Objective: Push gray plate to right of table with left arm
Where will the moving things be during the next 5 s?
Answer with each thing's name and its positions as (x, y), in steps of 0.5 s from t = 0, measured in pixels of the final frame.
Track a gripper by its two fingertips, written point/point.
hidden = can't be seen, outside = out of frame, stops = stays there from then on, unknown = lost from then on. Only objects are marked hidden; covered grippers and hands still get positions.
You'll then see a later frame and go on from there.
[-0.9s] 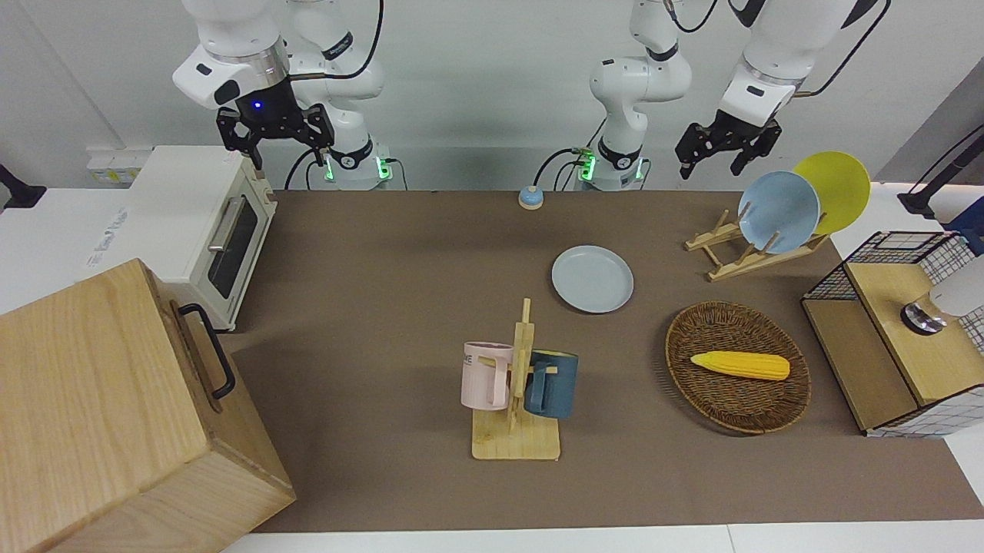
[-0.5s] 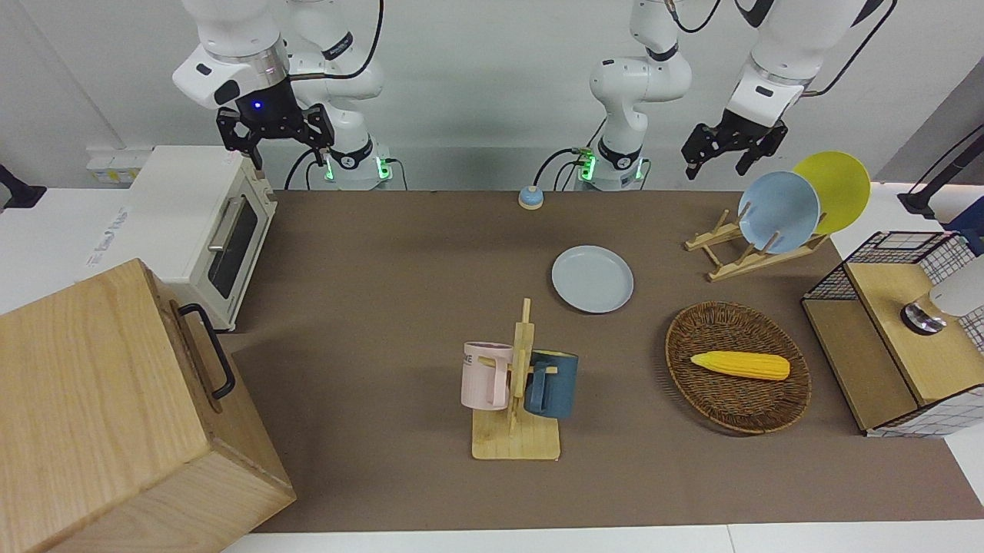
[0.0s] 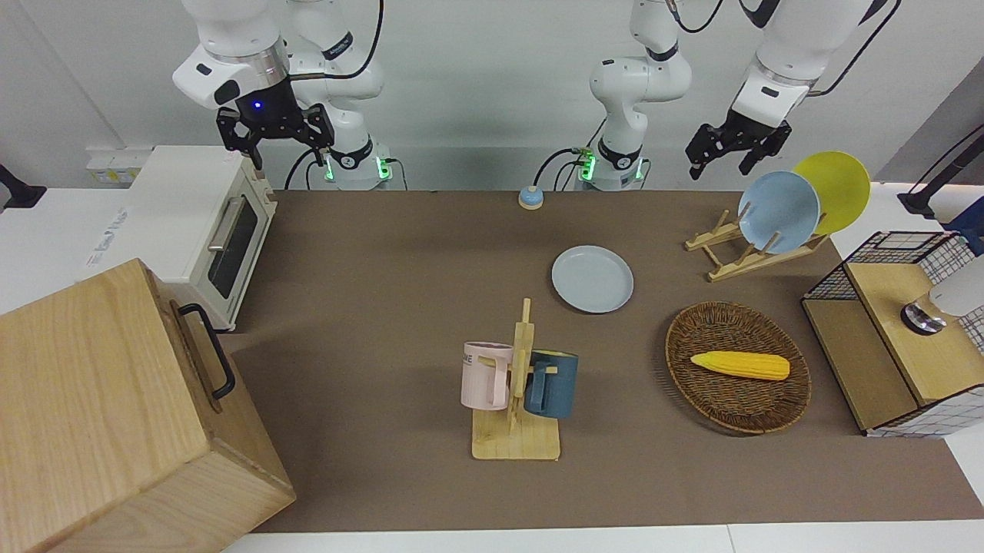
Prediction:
gray plate: (592, 278) (592, 278) (592, 278) (592, 278) (592, 278) (591, 279) (586, 279) (561, 279) (522, 281) (485, 281) (460, 280)
right gripper: (693, 178)/(744, 174) (692, 180)/(743, 174) (674, 215)/(718, 207) (650, 247)/(688, 240) (636, 262)/(664, 257) (629, 267)/(644, 267) (619, 270)/(624, 275) (594, 269)/(598, 274) (554, 270)/(558, 274) (517, 268)/(522, 273) (491, 268)/(498, 272)

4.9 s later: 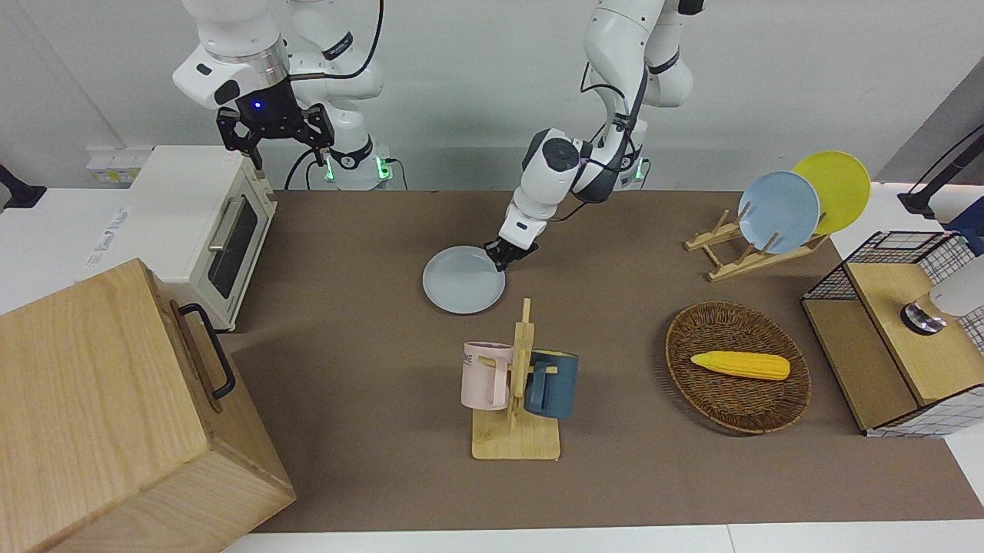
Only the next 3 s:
gray plate: (464, 280) (449, 280) (440, 280) stops
right gripper: (497, 267)/(501, 272) (475, 271)/(489, 272) (488, 269)/(511, 267) (550, 256)/(584, 253) (612, 244)/(658, 240) (668, 205)/(716, 200) (683, 190)/(730, 184)

